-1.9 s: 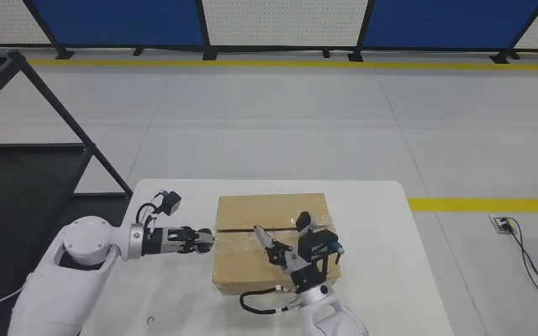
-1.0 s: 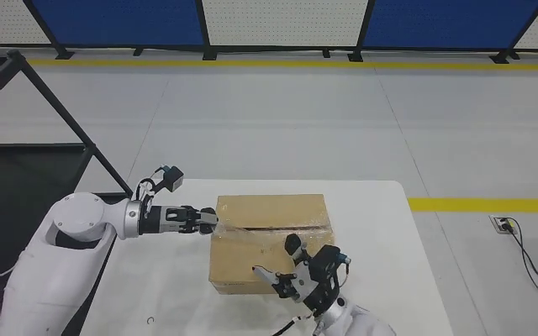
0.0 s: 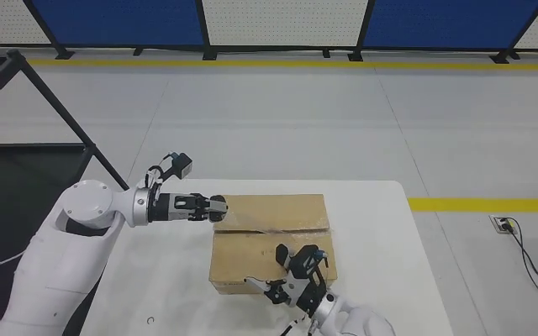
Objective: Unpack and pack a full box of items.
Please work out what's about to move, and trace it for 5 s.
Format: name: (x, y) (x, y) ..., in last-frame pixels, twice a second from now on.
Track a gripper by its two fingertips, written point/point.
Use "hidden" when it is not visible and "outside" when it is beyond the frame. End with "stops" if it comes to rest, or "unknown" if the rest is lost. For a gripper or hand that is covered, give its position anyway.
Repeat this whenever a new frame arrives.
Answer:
clear tape strip: (275, 232) (278, 227) (282, 221) (288, 213) (294, 209) (299, 207) (302, 202) (303, 200) (297, 209) (287, 215) (278, 221)
robot's left gripper: (229, 207)/(229, 207) (233, 199)/(233, 199) (236, 193)/(237, 193) (247, 183)/(247, 183) (262, 173)/(262, 173) (272, 164)/(273, 164) (279, 157)/(279, 157) (279, 157)/(279, 157) (267, 173)/(267, 174) (246, 184)/(246, 184) (229, 196)/(229, 196)
robot's right gripper: (244, 284)/(279, 247) (244, 282)/(279, 247) (249, 286)/(283, 245) (245, 287)/(279, 247) (247, 288)/(280, 249) (255, 291)/(287, 245) (254, 286)/(286, 244) (256, 281)/(287, 241) (253, 277)/(284, 237) (259, 277)/(290, 235) (274, 259)/(305, 225)

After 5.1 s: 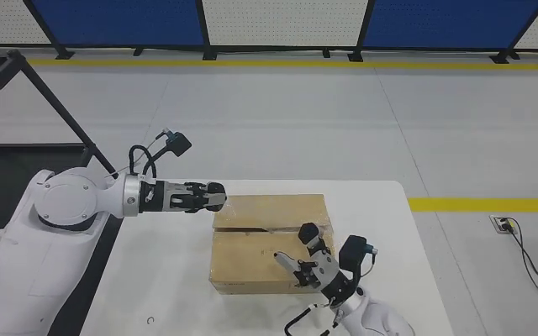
robot's left gripper: (228, 197)/(228, 198) (218, 202)/(219, 202) (213, 205)/(213, 205) (214, 214)/(215, 214) (210, 217)/(211, 217) (209, 219)/(210, 219) (211, 220)/(211, 220) (211, 221)/(211, 221) (212, 220)/(212, 220) (212, 223)/(213, 223) (205, 225)/(218, 221)
robot's right gripper: (274, 258)/(305, 224) (281, 249)/(311, 220) (274, 252)/(305, 222) (265, 249)/(298, 219) (259, 249)/(294, 219) (250, 242)/(288, 218) (257, 231)/(293, 216) (255, 223)/(288, 213) (254, 223)/(287, 215) stops

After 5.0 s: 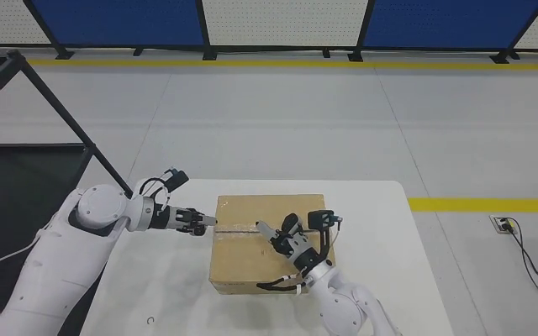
robot's left gripper: (205, 225)/(218, 221) (193, 198)/(211, 193) (201, 194)/(210, 193) (217, 214)/(220, 207) (213, 234)/(213, 233) (208, 232)/(208, 232) (213, 233)/(213, 233) (204, 206)/(204, 205) (232, 221)/(232, 221) (234, 229)/(234, 229) (227, 230)/(227, 230)

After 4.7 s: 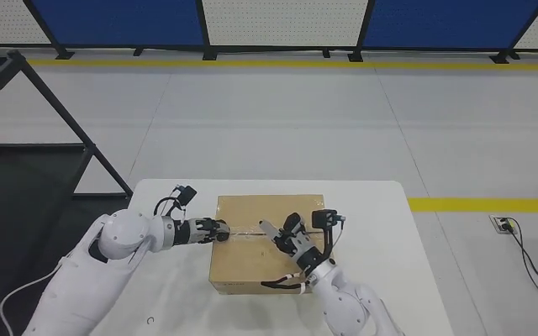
robot's left gripper: (229, 229)/(229, 229) (226, 225)/(226, 225) (210, 198)/(212, 191) (195, 194)/(193, 175) (189, 189)/(187, 174) (191, 186)/(190, 180) (188, 201)/(183, 171) stops
robot's right gripper: (259, 223)/(290, 217) (252, 226)/(284, 219) (245, 223)/(274, 217) (227, 210)/(249, 214) (233, 215)/(234, 215) (232, 225)/(233, 225) (251, 223)/(252, 223) (276, 220)/(276, 220) (304, 215)/(304, 216) (327, 213)/(327, 214) (338, 218)/(338, 218)

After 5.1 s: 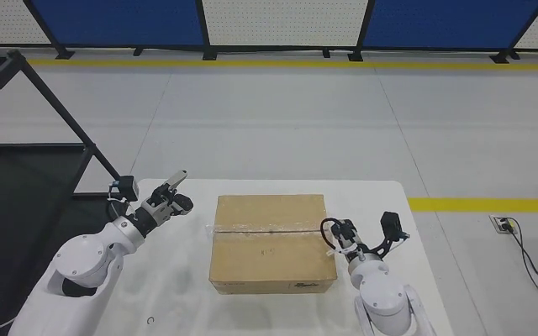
robot's left gripper: (187, 201)/(183, 171) (201, 221)/(199, 199) (204, 223)/(204, 222) (208, 228)/(209, 228) (207, 225)/(207, 224) (190, 214)/(190, 214) (195, 219)/(195, 219) (204, 222)/(204, 222) (211, 226)/(211, 226) (212, 224)/(212, 224) (182, 199)/(182, 198)
robot's right gripper: (338, 218)/(338, 219) (334, 206)/(335, 206) (332, 206)/(332, 206) (332, 207)/(332, 207) (269, 215)/(269, 215) (223, 216)/(223, 216) (219, 222)/(219, 222) (225, 225)/(225, 225) (226, 228)/(227, 228) (226, 229)/(226, 229) (243, 206)/(243, 206)

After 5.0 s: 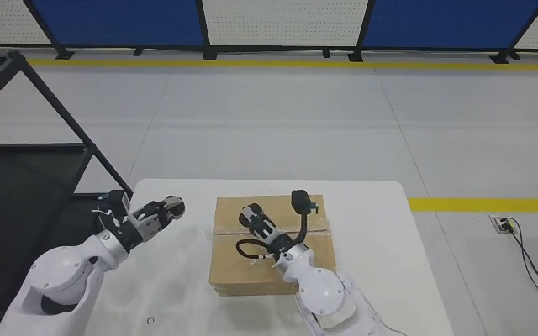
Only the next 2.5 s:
robot's left gripper: (182, 199)/(182, 198) (182, 214)/(173, 184) stops
robot's right gripper: (243, 206)/(243, 206) (245, 199)/(261, 213) (245, 199)/(265, 217) stops

